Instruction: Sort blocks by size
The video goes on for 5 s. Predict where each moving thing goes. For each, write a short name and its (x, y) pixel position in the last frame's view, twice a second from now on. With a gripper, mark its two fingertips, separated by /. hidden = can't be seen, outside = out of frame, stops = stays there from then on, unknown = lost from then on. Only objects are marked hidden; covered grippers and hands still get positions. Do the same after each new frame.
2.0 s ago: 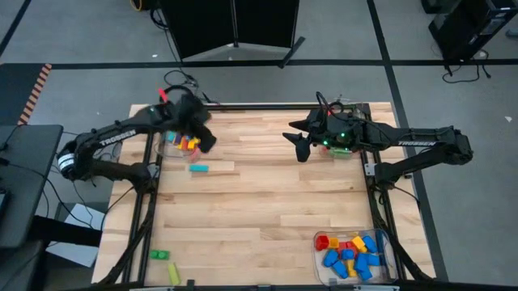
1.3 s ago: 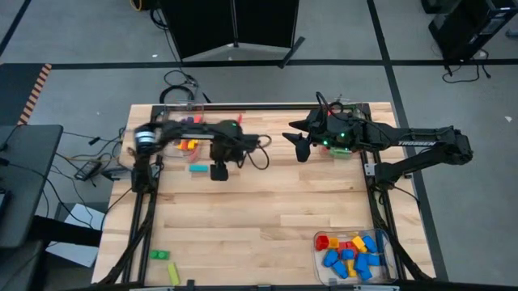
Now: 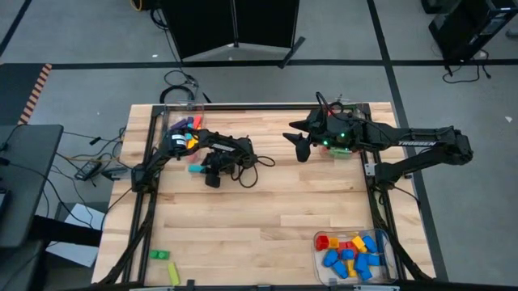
teal rectangular block: (197, 168) (217, 165) hidden hidden hidden hidden hidden (191, 124) stops
robot's left gripper: (201, 169)/(200, 173) (219, 162)/(219, 167) (220, 127)/(221, 132) (181, 100)/(186, 103) (181, 129)/(186, 131) (181, 125)/(189, 128) (188, 122)/(195, 127) (199, 140)/(207, 148) (188, 175)/(197, 185) (181, 201)/(193, 212) (178, 225)/(182, 244)
robot's right gripper: (283, 134)/(289, 125) (283, 135)/(289, 125) (283, 135)/(290, 126) (283, 135)/(290, 126) (284, 136)/(290, 126) (284, 136)/(290, 126) (284, 136)/(290, 126) (286, 145)/(291, 135) (286, 148)/(291, 137) (291, 158)/(295, 147) (292, 168)/(294, 157)

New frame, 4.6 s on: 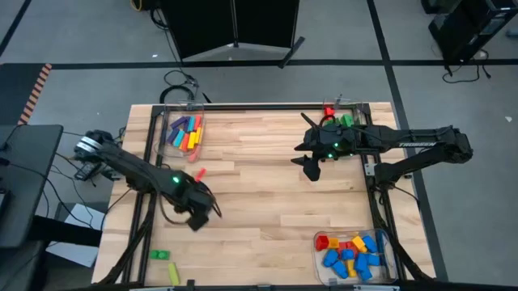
green studded brick: (159, 255) (159, 255) (159, 255) (159, 255) (158, 253) (156, 251) hidden hidden (255, 136) (257, 119) (253, 111)
robot's left gripper: (182, 207)/(193, 220) (174, 228)/(177, 246) (166, 248)/(171, 268) (162, 246)/(163, 266) (162, 247)/(160, 265) (161, 245)/(162, 252) (199, 224)/(202, 230) (237, 168)/(241, 173) (257, 125)/(262, 129) (258, 114)/(262, 118) (254, 105)/(258, 109)
robot's right gripper: (291, 161)/(294, 149) (292, 169)/(294, 158) (292, 172)/(294, 160) (291, 172)/(294, 161) (292, 173)/(294, 161) (291, 171)/(294, 159) (295, 177)/(297, 165) (295, 182)/(297, 170) (286, 166)/(289, 153) (265, 142)/(273, 126) (256, 126)/(269, 112)

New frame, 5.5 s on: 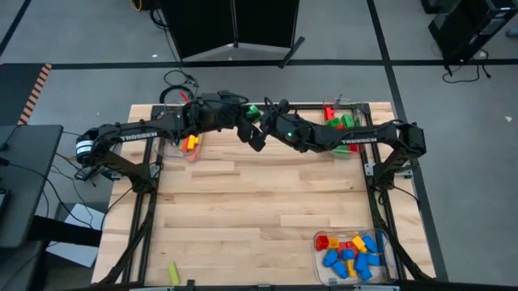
green studded brick: (254, 113) (253, 113) (263, 108) (273, 102) (297, 98) (325, 98) hidden hidden hidden hidden (326, 127)
robot's left gripper: (256, 109)/(260, 114) (256, 108)/(260, 113) (255, 106)/(259, 111) (251, 99)/(258, 109) (242, 87)/(249, 97) (241, 85)/(249, 95) (235, 85)/(243, 95) (230, 93)/(238, 102) (222, 100)/(230, 110) (215, 133)/(225, 140) (202, 177)/(210, 179)
robot's right gripper: (247, 121)/(258, 107) (250, 118)/(257, 109) (250, 117)/(257, 109) (254, 114)/(262, 106) (287, 103)/(296, 98) (326, 115)/(336, 114) (332, 133)/(341, 132) (331, 139)/(342, 139) (330, 133)/(344, 132) (313, 121)/(322, 116) (297, 151)/(303, 141)

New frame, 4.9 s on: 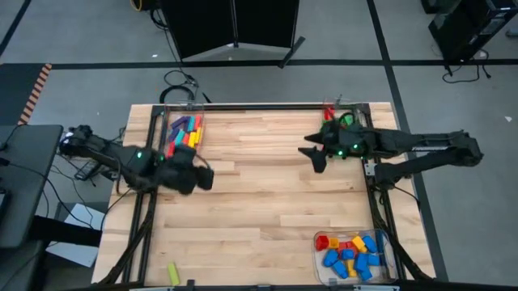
robot's left gripper: (204, 167)/(213, 170) (186, 214)/(195, 216) (182, 241)/(191, 243) (179, 266)/(194, 268) (165, 269)/(180, 271) (168, 277)/(183, 279) (175, 280)/(181, 281) (176, 277)/(181, 278) (171, 278)/(179, 281) (167, 266)/(171, 277) (170, 266)/(167, 277)
robot's right gripper: (299, 148)/(305, 137) (293, 163)/(298, 151) (292, 166)/(297, 154) (292, 163)/(297, 151) (292, 163)/(297, 151) (292, 163)/(297, 151) (293, 166)/(298, 153) (294, 170)/(298, 157) stops

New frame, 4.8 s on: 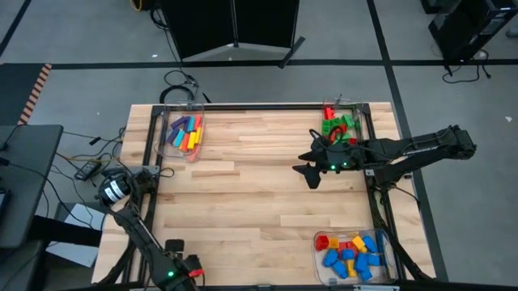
robot's left gripper: (172, 265)/(171, 276) (170, 261)/(167, 272) (172, 264)/(170, 271) (173, 263)/(173, 270) (188, 248)/(190, 253) (199, 188)/(202, 193) (190, 135)/(195, 138) (187, 129)/(192, 131) (185, 126)/(193, 129) (198, 116)/(205, 120) (226, 140)/(229, 147)
robot's right gripper: (293, 168)/(298, 158) (289, 165)/(295, 156) (289, 169)/(295, 159) (290, 171)/(295, 161) (291, 177)/(295, 166) (292, 179)/(296, 167) (292, 162)/(298, 151) (292, 145)/(301, 136) (292, 143)/(301, 134) (294, 145)/(302, 134) (298, 154)/(304, 142)

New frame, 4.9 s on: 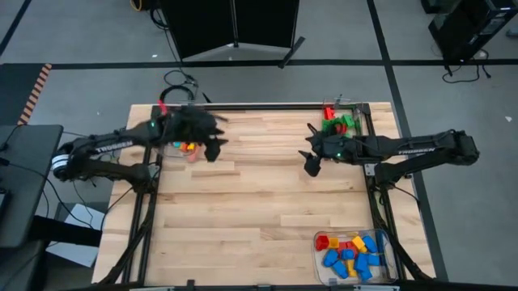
robot's left gripper: (224, 132)/(228, 139) (217, 156)/(218, 164) (207, 180)/(202, 188) (208, 169)/(208, 178) (208, 163)/(208, 172) stops
robot's right gripper: (299, 150)/(306, 138) (305, 167)/(309, 156) (314, 170)/(317, 158) (320, 165)/(322, 154) (325, 167)/(327, 154) (324, 176)/(323, 162) (325, 181)/(323, 166) stops

